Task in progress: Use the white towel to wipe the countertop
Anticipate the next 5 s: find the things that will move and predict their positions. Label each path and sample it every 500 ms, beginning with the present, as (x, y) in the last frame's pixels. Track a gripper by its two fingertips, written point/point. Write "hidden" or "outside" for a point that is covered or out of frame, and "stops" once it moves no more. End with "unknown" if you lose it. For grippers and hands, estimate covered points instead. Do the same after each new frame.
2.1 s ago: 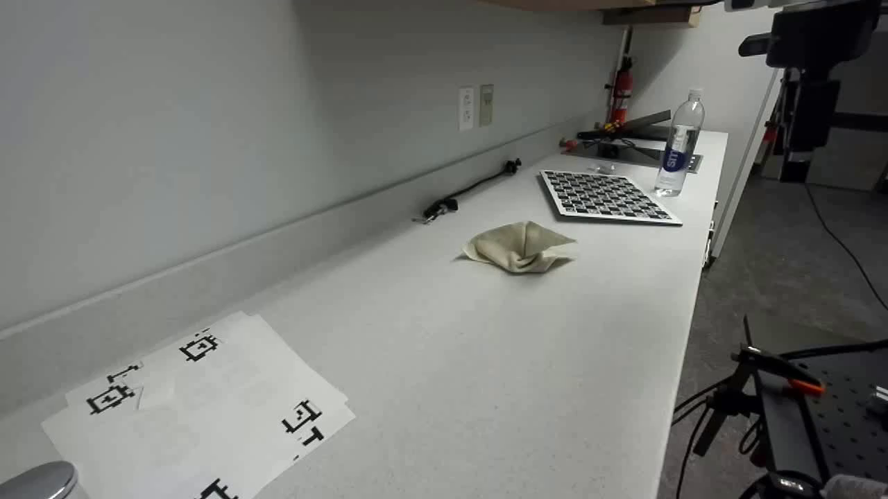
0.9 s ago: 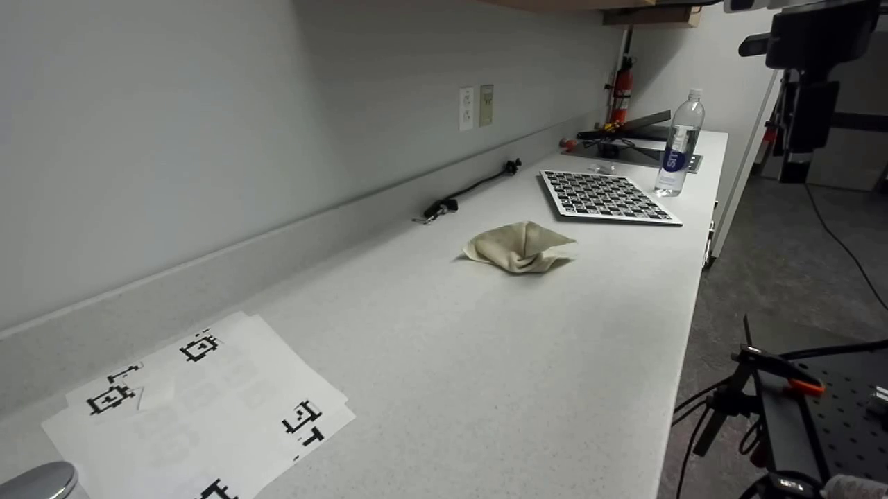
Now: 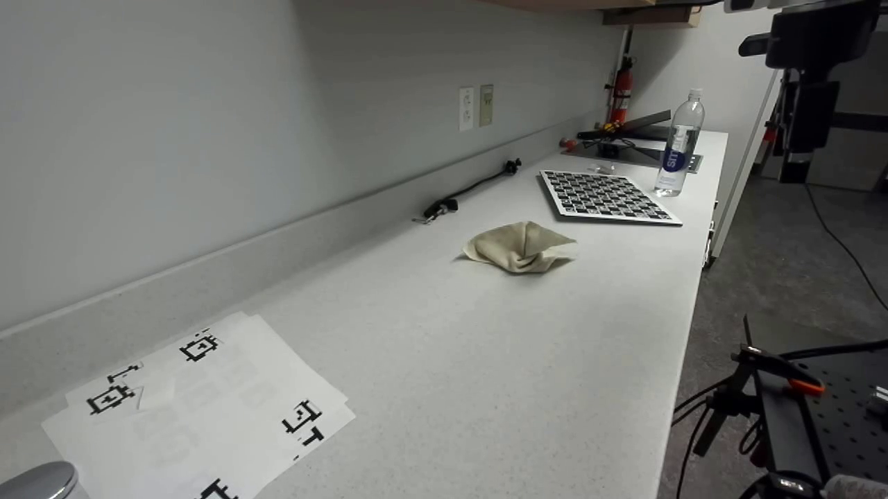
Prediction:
gripper: (784, 153)/(791, 179) (782, 156)/(789, 182) (727, 160)/(723, 184) (662, 171)/(649, 195) (649, 177)/(633, 200) (633, 179)/(614, 199) (586, 188)/(564, 206) (558, 199)/(532, 216) (551, 221)/(524, 238) (540, 233)/(512, 250) (538, 241)/(513, 257)

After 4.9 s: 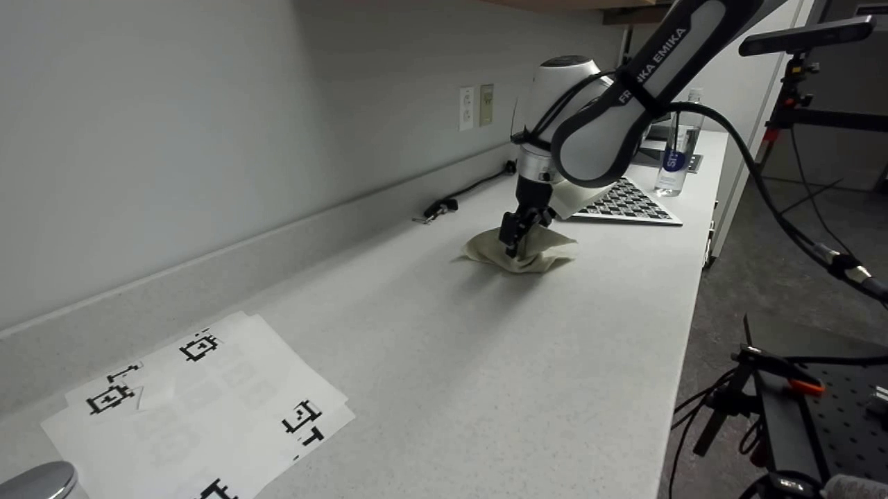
off-white towel: (520, 248) (520, 248) (509, 244) (469, 234) (459, 257) (472, 290) (482, 300) (480, 305) (483, 299) (502, 280) (521, 264)
gripper: (539, 239)/(512, 256) (529, 246)/(516, 253) (513, 238)/(510, 240) (473, 218)/(470, 220) (463, 245)/(461, 248) (487, 287)/(485, 290) (496, 297)/(494, 300) (484, 308)/(482, 311) (487, 303)/(484, 306) (513, 275)/(511, 278) (535, 259)/(533, 261)

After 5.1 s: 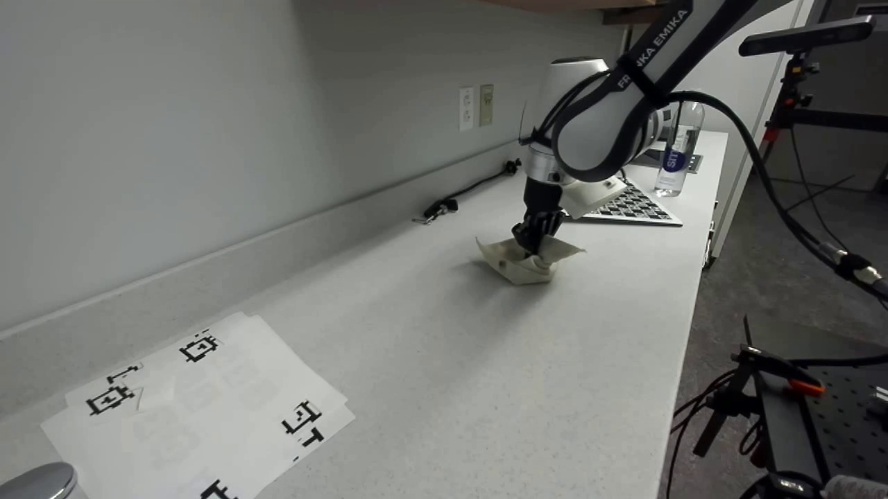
off-white towel: (526, 259) (493, 301) (461, 342) (463, 336) (508, 276) (531, 258) (495, 293) (474, 332) stops
gripper: (533, 260)/(530, 262) (500, 288)/(498, 290) (469, 338)/(467, 342) (470, 333)/(469, 338) (516, 275)/(514, 277) (540, 256)/(538, 259) (499, 293)/(497, 296) (478, 334)/(478, 339) (485, 315)/(485, 330) (510, 268)/(509, 303) (542, 240)/(540, 273)

